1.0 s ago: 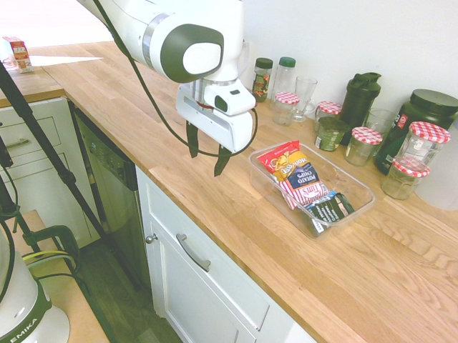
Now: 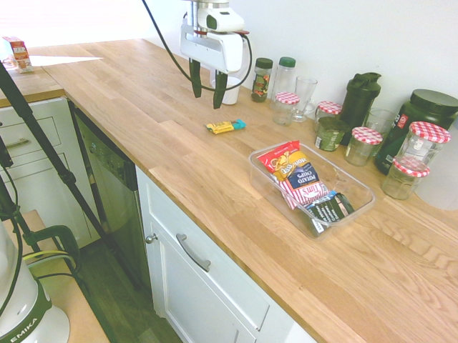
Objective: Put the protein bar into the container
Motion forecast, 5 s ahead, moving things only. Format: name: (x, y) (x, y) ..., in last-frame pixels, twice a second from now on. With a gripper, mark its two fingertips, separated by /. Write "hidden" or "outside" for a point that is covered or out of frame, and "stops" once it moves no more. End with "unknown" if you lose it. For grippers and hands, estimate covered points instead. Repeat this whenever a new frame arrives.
yellow and teal protein bar: (225, 126) (225, 126) (225, 126) (225, 126) (225, 126) (225, 126) (225, 126) (228, 123) (241, 109) (266, 127) (295, 161)
gripper: (219, 104)/(201, 94) (224, 99)/(210, 89) (228, 109)/(216, 99) (233, 118)/(221, 107) (236, 126)/(224, 115) (235, 130)/(223, 118) (234, 129)/(224, 119) (233, 126)/(228, 122) (245, 107)/(239, 103) (276, 126)/(268, 121) (311, 168)/(302, 161)

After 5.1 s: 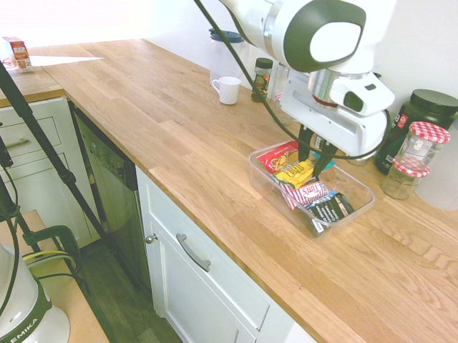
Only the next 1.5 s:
yellow and teal protein bar: (303, 170) (327, 184) (331, 196) (329, 202)
gripper: (320, 175)/(310, 167) (344, 188)/(334, 181) (340, 199)/(331, 191) (338, 205)/(329, 197)

